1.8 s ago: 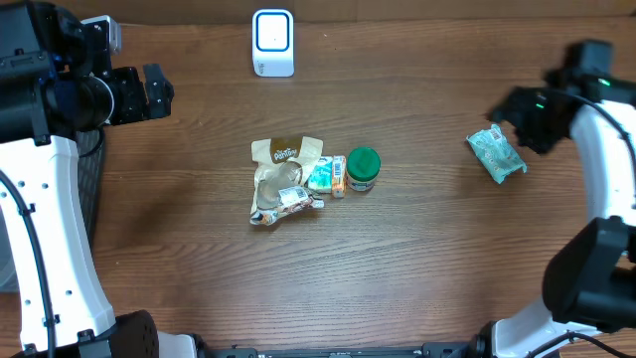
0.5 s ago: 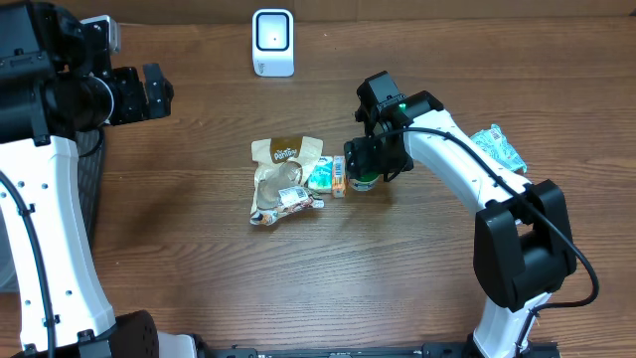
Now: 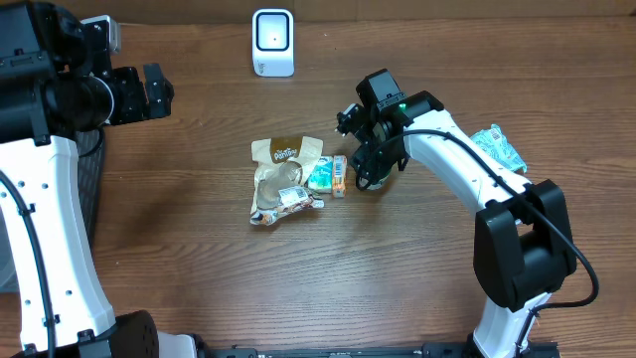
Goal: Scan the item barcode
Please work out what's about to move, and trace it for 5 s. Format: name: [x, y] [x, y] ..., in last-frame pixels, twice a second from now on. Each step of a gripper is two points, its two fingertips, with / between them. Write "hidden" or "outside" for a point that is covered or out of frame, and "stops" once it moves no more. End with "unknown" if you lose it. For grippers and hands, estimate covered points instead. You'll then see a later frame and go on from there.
white jar with green lid: [370, 169] [375, 167] [374, 165] [355, 139] [337, 113] [309, 60] hidden [274, 12] [273, 17] [299, 30] [325, 43]
right gripper: [362, 179]/[368, 156] [369, 176]/[368, 152] [367, 173]/[375, 153] [354, 141]/[363, 132] [340, 109]/[352, 111] [305, 62]/[320, 63] [274, 20]/[296, 17] [262, 17]/[288, 7] [260, 21]/[286, 10] [289, 37]/[312, 23] [318, 54]/[337, 37]

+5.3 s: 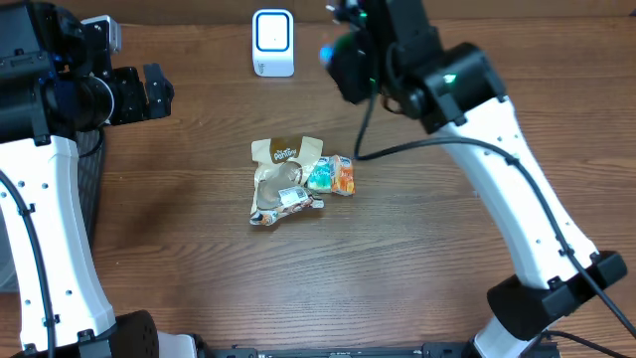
white jar with green lid: [340, 51] [446, 149] [450, 153] [463, 156] hidden hidden [470, 155] [470, 155] [470, 155] hidden [470, 155]
orange tissue pack: [342, 175] [342, 175] [342, 175] [342, 175] [342, 175] [342, 175] [339, 176] [336, 176] [357, 172] [369, 173] [369, 173]
right gripper: [336, 64]/[353, 45] [419, 132]/[438, 117] [442, 157]/[463, 143] [470, 153]/[457, 137] [440, 156]/[416, 143] [360, 170]/[358, 165] [342, 178]/[340, 173] [339, 180]/[337, 175] [360, 172]/[357, 166] [375, 170]/[370, 164] [375, 172]/[371, 166]

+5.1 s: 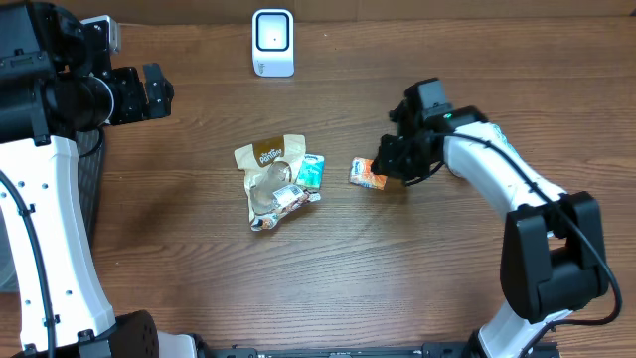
orange tissue pack: [369, 173] [369, 173] [366, 175] [364, 177] [363, 178] [362, 180] [361, 166] [359, 127] [358, 103] [356, 105] [350, 97]
right gripper: [375, 172]/[372, 166] [387, 151]/[382, 143] [386, 165]/[383, 157] [381, 175]/[378, 168] [374, 182]/[372, 176] [368, 190]/[368, 185] [366, 178]/[368, 175] [365, 142]/[368, 143] [365, 120]/[368, 123] [362, 121]/[365, 124] [355, 112]/[359, 116]

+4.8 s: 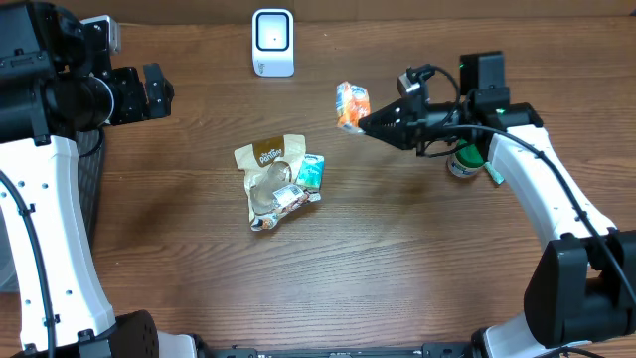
orange tissue pack: [353, 107] [347, 83] [302, 16] [277, 31] [277, 32] hidden hidden hidden [433, 168] stops
right gripper: [358, 122]/[362, 126] [352, 97]/[356, 100] [302, 27]/[307, 26] [275, 36]/[280, 34] [274, 32]/[279, 30] [282, 25]/[288, 23] [338, 77]/[344, 75] [394, 130]/[401, 128] [406, 166]/[412, 163] [350, 175]/[352, 170] [304, 183]/[305, 176]

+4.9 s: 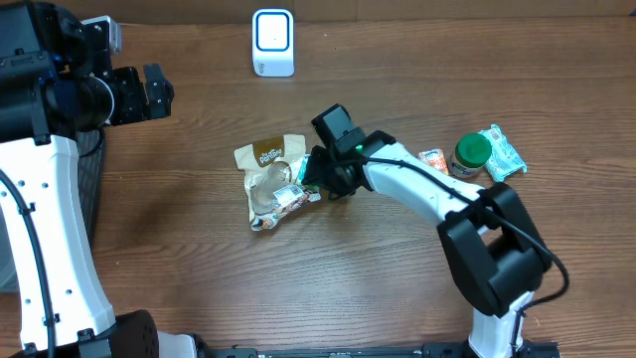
small teal tissue pack: [310, 172] [310, 172] [337, 170] [346, 172] [346, 173] [345, 176] [343, 170] [325, 121] [322, 104] [320, 88] [317, 74]
right gripper: [305, 183]/[305, 176] [302, 183]/[303, 178] [341, 176]/[341, 171] [351, 173]/[351, 168] [354, 181]/[354, 176] [353, 186]/[354, 181] [351, 181]/[352, 178] [334, 134]/[337, 138] [330, 117]/[334, 121] [327, 101]/[331, 104] [327, 87]/[331, 91]

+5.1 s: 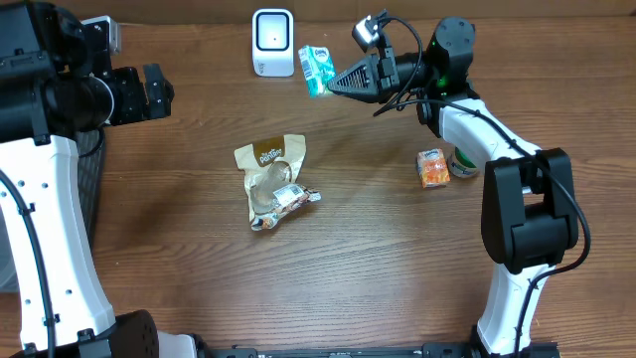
small teal tissue pack: [317, 72] [336, 60] [340, 81] [343, 101] [347, 122] hidden hidden [277, 31] [273, 33] [267, 38] hidden
right gripper: [327, 85]/[331, 88] [347, 76]/[351, 80] [349, 94]/[352, 98] [351, 113]/[354, 116] [353, 131]/[356, 134] [330, 81]/[334, 82] [307, 30]/[313, 29] [287, 36]/[293, 35] [275, 41]/[281, 39] [269, 45]/[275, 43] [270, 28]/[276, 26]

